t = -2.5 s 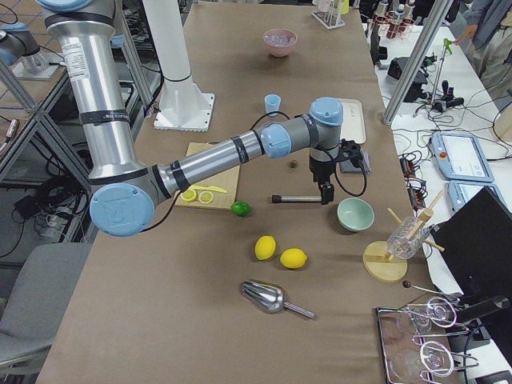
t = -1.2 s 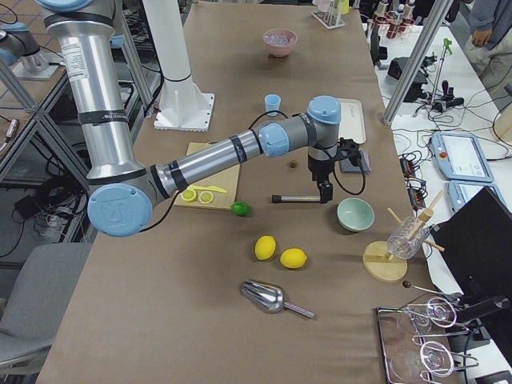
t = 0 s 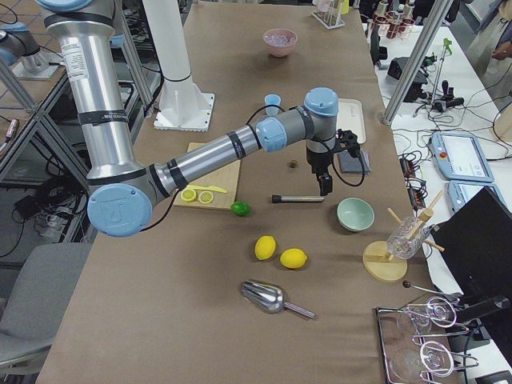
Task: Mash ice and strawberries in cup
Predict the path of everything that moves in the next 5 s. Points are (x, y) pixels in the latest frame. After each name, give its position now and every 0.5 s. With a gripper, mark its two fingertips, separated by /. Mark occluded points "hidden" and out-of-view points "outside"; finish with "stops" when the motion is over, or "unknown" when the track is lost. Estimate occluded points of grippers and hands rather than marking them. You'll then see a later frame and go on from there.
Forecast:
robot's left gripper: outside/(311, 4) outside/(301, 1) (303, 4)/(297, 12) (304, 15)/(293, 22) (301, 25)/(288, 29) (293, 37)/(280, 40) (289, 42)/(277, 45) (289, 44)/(277, 46) (284, 48)/(277, 49) (286, 43)/(282, 43) (295, 35)/(291, 36)

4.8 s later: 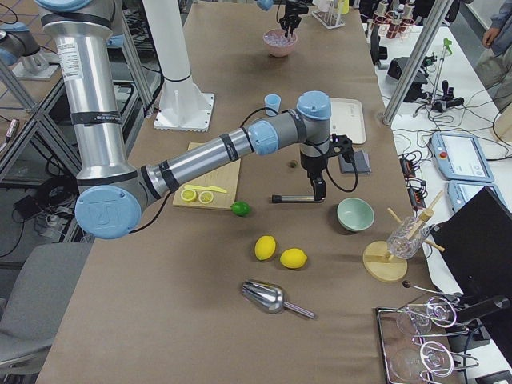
clear ice cube: (288, 38) (288, 46) (288, 54) (288, 63) (284, 72) (281, 82) (277, 91) hidden hidden hidden hidden
robot's left gripper: (291, 37)/(287, 38) (303, 35)/(299, 35) (299, 49)/(294, 50) (289, 65)/(285, 65) (285, 83)/(280, 84) (286, 94)/(281, 95) (281, 96)/(276, 97) (275, 97)/(271, 97) (273, 97)/(268, 97) (284, 88)/(271, 89) (297, 72)/(285, 74)
robot's right gripper: (311, 178)/(318, 199) (308, 173)/(315, 195) (308, 168)/(315, 190) (308, 167)/(316, 189) (306, 170)/(313, 191) (305, 172)/(312, 193) (305, 173)/(313, 194) (305, 173)/(313, 194) (305, 173)/(312, 194) (305, 172)/(312, 192) (304, 168)/(312, 189)

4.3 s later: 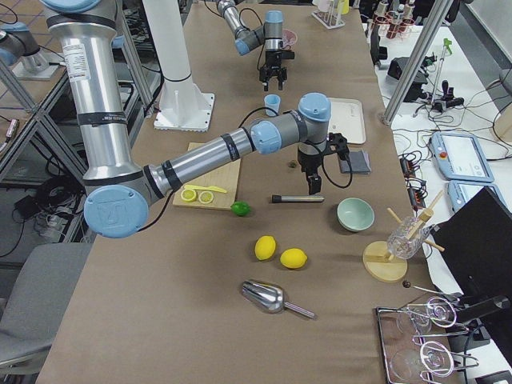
robot's left gripper: (279, 92)/(266, 93) (291, 80)/(279, 81) (305, 60)/(293, 62) (310, 39)/(298, 41) (304, 32)/(292, 35) (298, 32)/(287, 35) (294, 38)/(283, 40) (290, 41)/(279, 43) (289, 43)/(278, 45) (289, 44)/(279, 46) (285, 45)/(278, 46)
robot's right gripper: (305, 172)/(312, 193) (305, 170)/(312, 191) (303, 165)/(311, 185) (301, 159)/(310, 178) (300, 157)/(310, 176) (301, 158)/(310, 177) (302, 160)/(312, 179) stops

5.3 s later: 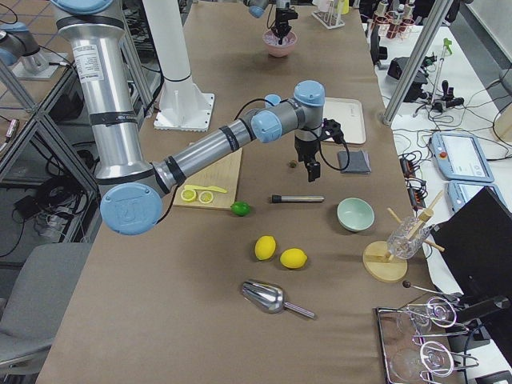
clear ice cube: (282, 43) (282, 43) (282, 43) (282, 43) (282, 43) (282, 43) (283, 42) (285, 40) (287, 44) (290, 50) (292, 57)
robot's left gripper: (281, 45)/(280, 46) (282, 42)/(282, 42) (287, 40)/(280, 42) (290, 39)/(279, 42) (290, 43)/(278, 46) (285, 46)/(278, 47) (285, 43)/(280, 44) (287, 40)/(283, 40) (296, 39)/(292, 39) (300, 45)/(296, 45) (294, 58)/(290, 58)

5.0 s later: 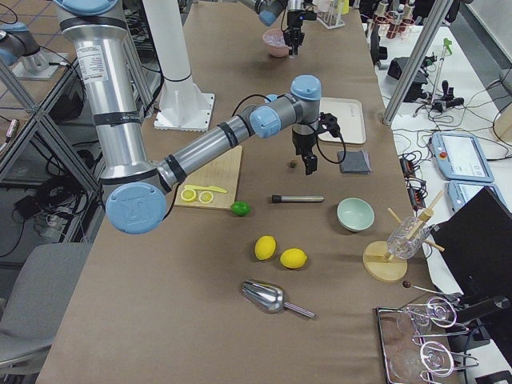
clear ice cube: (292, 56) (285, 69) (278, 81) (272, 91) hidden hidden hidden hidden hidden hidden hidden
robot's left gripper: (295, 57)/(291, 57) (287, 74)/(283, 74) (280, 86)/(276, 87) (275, 94)/(271, 95) (274, 97)/(269, 98) (281, 91)/(270, 93) (295, 78)/(283, 81) (303, 61)/(290, 64) (307, 41)/(294, 43) (300, 35)/(287, 38) (295, 36)/(283, 38)

